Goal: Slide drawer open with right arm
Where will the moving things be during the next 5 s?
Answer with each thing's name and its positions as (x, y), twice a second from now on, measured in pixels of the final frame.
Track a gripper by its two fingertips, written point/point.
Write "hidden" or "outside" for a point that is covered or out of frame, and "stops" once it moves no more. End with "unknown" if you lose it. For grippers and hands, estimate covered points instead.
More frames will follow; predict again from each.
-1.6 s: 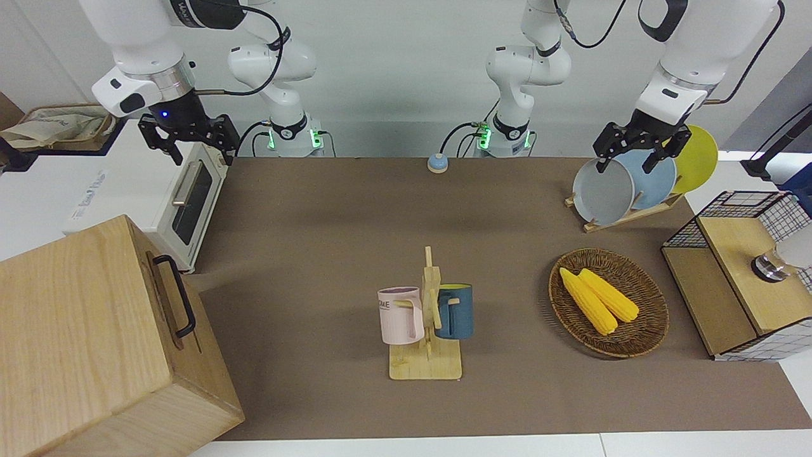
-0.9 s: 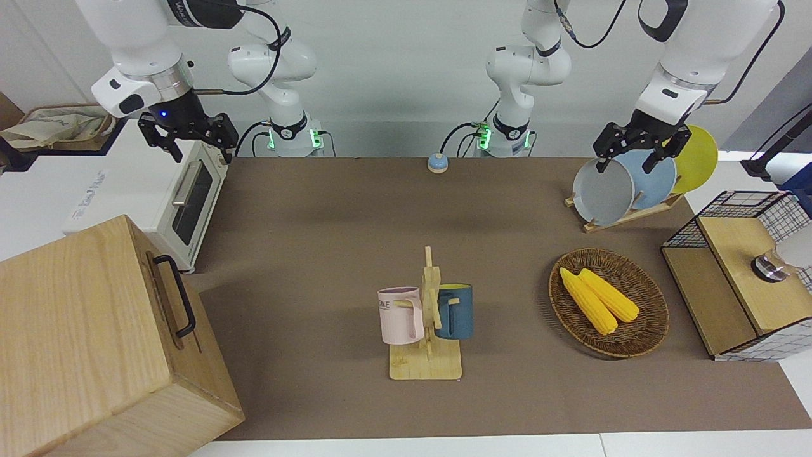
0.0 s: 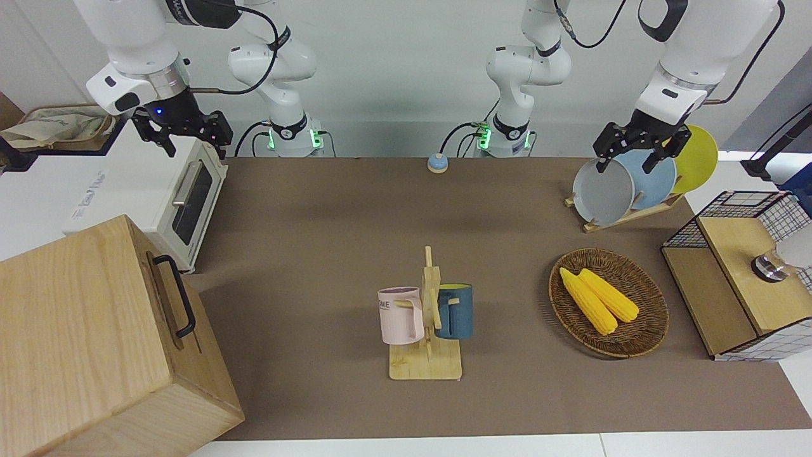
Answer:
left gripper: (171, 156)/(222, 157) (173, 156)/(226, 161) (173, 157)/(229, 165) (169, 167)/(224, 179) (160, 186)/(209, 200) (167, 221)/(204, 242) (175, 244)/(201, 265) (172, 255)/(199, 277) (160, 264)/(192, 287) (160, 274)/(187, 296) (160, 278)/(185, 300)

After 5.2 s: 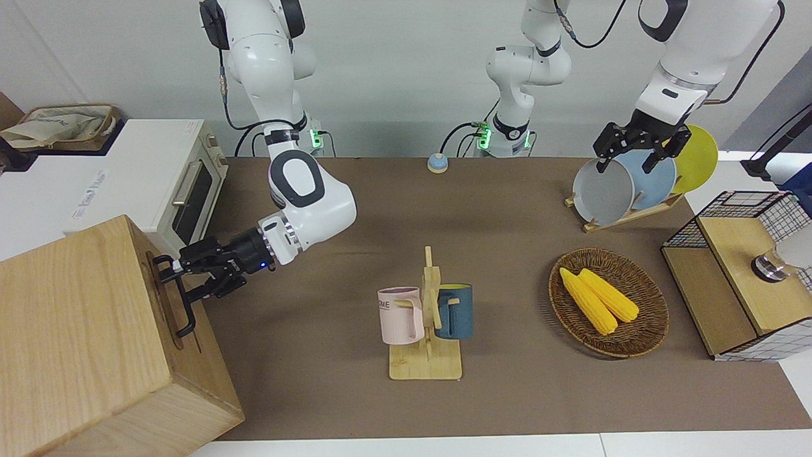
wooden drawer with black handle: (104, 340) (104, 340) (130, 328) (158, 315) (185, 302) (198, 297) (211, 291) (226, 285) (238, 279) stops
small green packet: hidden hidden hidden hidden (188, 286) (201, 280) (215, 273) (231, 267) (245, 260) stops
left gripper: (160, 278)/(185, 300) (171, 292)/(178, 300) (200, 280)/(206, 286) (231, 266)/(236, 272) (259, 253)/(264, 260) (272, 247)/(278, 255) (286, 242)/(291, 249) (301, 235)/(306, 243) (313, 229)/(318, 237) (314, 222)/(322, 239) (313, 216)/(324, 241)

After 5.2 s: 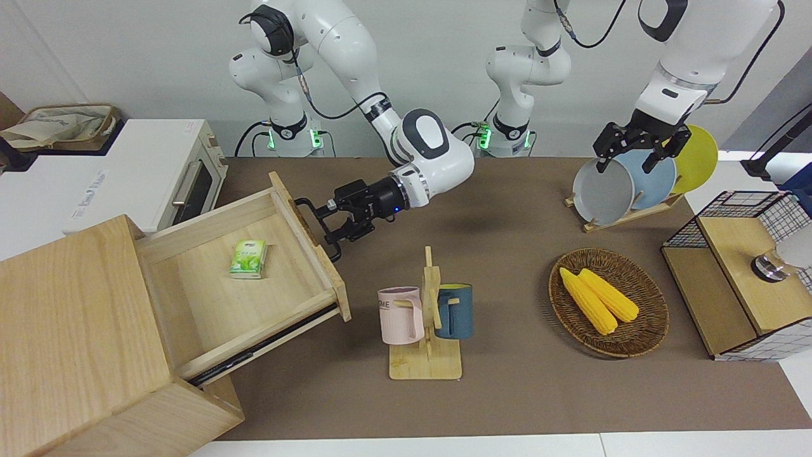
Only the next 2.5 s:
left gripper: (313, 215)/(326, 241) (325, 195)/(348, 219) (326, 175)/(360, 196) (261, 152)/(310, 166) (202, 151)/(255, 157) (157, 155)/(211, 155)

